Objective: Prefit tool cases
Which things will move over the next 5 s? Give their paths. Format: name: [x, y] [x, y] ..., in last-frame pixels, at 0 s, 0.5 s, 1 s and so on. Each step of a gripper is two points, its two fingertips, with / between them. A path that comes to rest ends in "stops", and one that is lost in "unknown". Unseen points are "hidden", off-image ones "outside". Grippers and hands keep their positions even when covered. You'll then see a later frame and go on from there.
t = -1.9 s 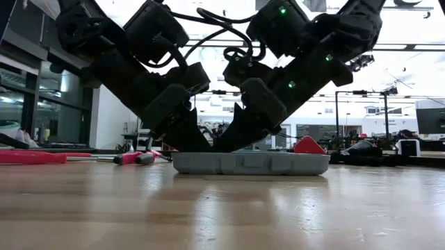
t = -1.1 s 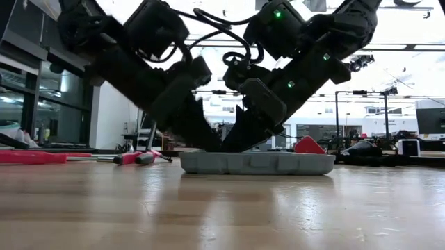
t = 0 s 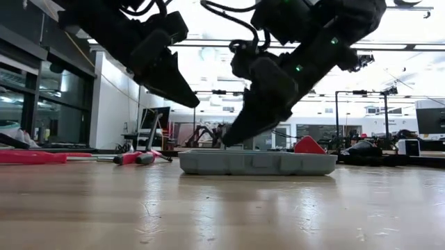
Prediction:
red-handled bit screwdriver: [46, 158] [46, 158] [46, 158] [46, 158] [46, 158] [46, 158] [46, 158] [46, 158] [50, 158] [72, 140] [159, 118]
robot's left gripper: [195, 105]/[198, 103] [192, 107]/[196, 106] [191, 108]/[196, 107] [191, 108]/[195, 107] [171, 125]/[174, 127] [99, 126]/[99, 134] [45, 135]/[50, 135] [42, 154]/[50, 157] [52, 168]/[53, 169] [74, 146]/[75, 146] [172, 105]/[172, 102]
robot's right gripper: [225, 141]/[226, 142] [250, 165]/[250, 165] [258, 149]/[258, 149] [266, 167]/[266, 167] [255, 129]/[255, 129] [274, 108]/[274, 108] [283, 113]/[283, 113] [290, 118]/[290, 118] [291, 119]/[291, 119] [293, 117]/[293, 117] [287, 101]/[287, 101]

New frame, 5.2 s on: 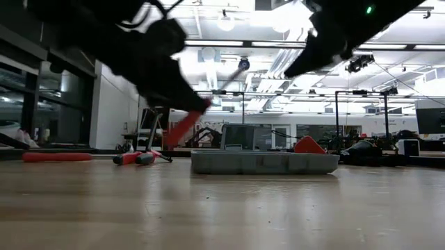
grey plastic tool case: [265, 162] [276, 163] [277, 163] [278, 163] [278, 163] [279, 163] [279, 164] [284, 165] [291, 166] [299, 167] [305, 168]
red-handled bit screwdriver: [200, 110] [254, 122] [275, 100] [281, 119] [280, 140] [275, 151] [275, 151] [282, 152] [292, 155] [302, 158] [312, 160]
robot's left gripper: [206, 110]/[207, 108] [260, 121]/[262, 120] [280, 96]/[282, 94] [289, 131]/[292, 129] [286, 137]/[292, 132] [285, 137]/[291, 132] [267, 151]/[273, 149] [279, 150]/[280, 149] [279, 150]/[279, 150] [275, 153]/[275, 153] [274, 153]/[274, 153]
robot's right gripper: [287, 75]/[287, 75] [293, 51]/[293, 51] [294, 52]/[294, 52] [295, 53]/[295, 53] [297, 56]/[297, 56] [298, 75]/[298, 75] [297, 82]/[297, 82] [296, 97]/[296, 97] [289, 133]/[289, 133] [305, 160]/[305, 160] [316, 155]/[316, 155]

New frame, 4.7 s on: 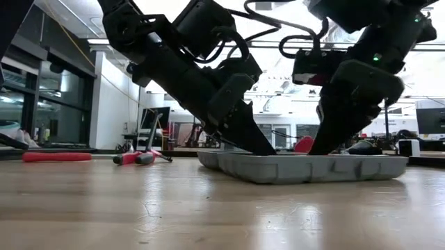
grey plastic tool case: [302, 167] [307, 168] [313, 168] [315, 168] [310, 169] [300, 170] [294, 170] [291, 169] [286, 169] [282, 168] [280, 167]
red-handled bit screwdriver: [306, 159] [316, 160] [325, 161] [332, 157] [330, 151] [324, 153] [320, 156] [318, 160] [315, 159] stops
robot's left gripper: [274, 153]/[274, 153] [282, 146]/[282, 146] [295, 129]/[295, 129] [302, 113]/[302, 113] [313, 129]/[313, 129] [318, 163]/[318, 163] [304, 187]/[304, 187] [303, 181]/[303, 181] [309, 160]/[309, 160] [320, 134]/[320, 134] [315, 168]/[315, 168]
robot's right gripper: [313, 160]/[313, 160] [330, 157]/[330, 157] [351, 139]/[351, 139] [381, 143]/[381, 143] [379, 165]/[379, 165] [368, 162]/[368, 162] [355, 154]/[355, 154] [354, 153]/[354, 153] [352, 155]/[352, 155] [355, 157]/[355, 157] [351, 157]/[351, 157]

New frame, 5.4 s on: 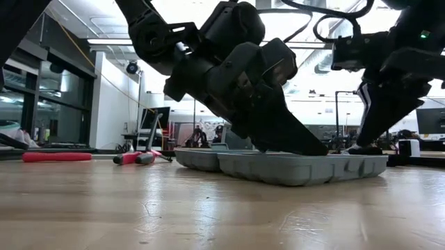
grey plastic tool case: [281, 167] [277, 167] [277, 167] [270, 167] [256, 165] [252, 165] [248, 165] [247, 165] [253, 165] [267, 165] [270, 164]
robot's left gripper: [313, 174]/[313, 174] [311, 177]/[311, 177] [310, 177]/[310, 177] [314, 171]/[314, 171] [305, 167]/[305, 167] [304, 174]/[304, 174] [311, 164]/[311, 164] [288, 136]/[288, 136] [246, 170]/[246, 170] [240, 175]/[240, 175] [230, 187]/[230, 187]
robot's right gripper: [362, 144]/[362, 144] [366, 168]/[366, 168] [368, 172]/[368, 172] [350, 159]/[350, 159] [336, 149]/[336, 149] [324, 159]/[324, 159] [321, 157]/[321, 157] [314, 143]/[314, 143] [312, 152]/[312, 152] [325, 161]/[325, 161] [321, 142]/[321, 142]

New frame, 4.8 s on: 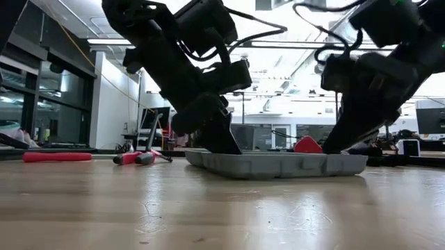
grey plastic tool case: [275, 165] [261, 164] [260, 159] [261, 158] [257, 163] stops
robot's left gripper: [232, 185]/[232, 185] [225, 147]/[225, 147] [203, 156]/[203, 156] [213, 152]/[213, 152] [199, 108]/[199, 108] [162, 110]/[162, 110] [119, 143]/[121, 145] [96, 154]/[97, 157] [93, 163]/[93, 163] [94, 163]/[95, 165] [96, 159]/[96, 159]
robot's right gripper: [326, 151]/[326, 151] [309, 138]/[309, 138] [320, 159]/[320, 159] [323, 171]/[323, 171] [325, 167]/[325, 167] [325, 166]/[325, 166] [326, 167]/[326, 167] [327, 168]/[327, 168] stops

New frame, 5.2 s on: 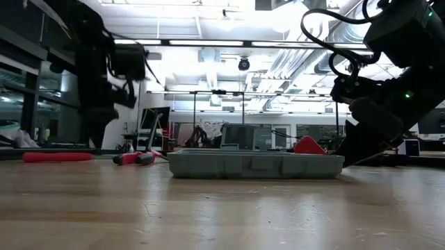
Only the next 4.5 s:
robot's left gripper: [100, 147]/[100, 147] [105, 139]/[105, 140] [93, 159]/[94, 164] [92, 165]/[92, 165] [109, 137]/[109, 137] [104, 149]/[105, 150] [101, 165]/[103, 170] [102, 161]/[102, 161] [107, 137]/[107, 137] [110, 155]/[111, 156]

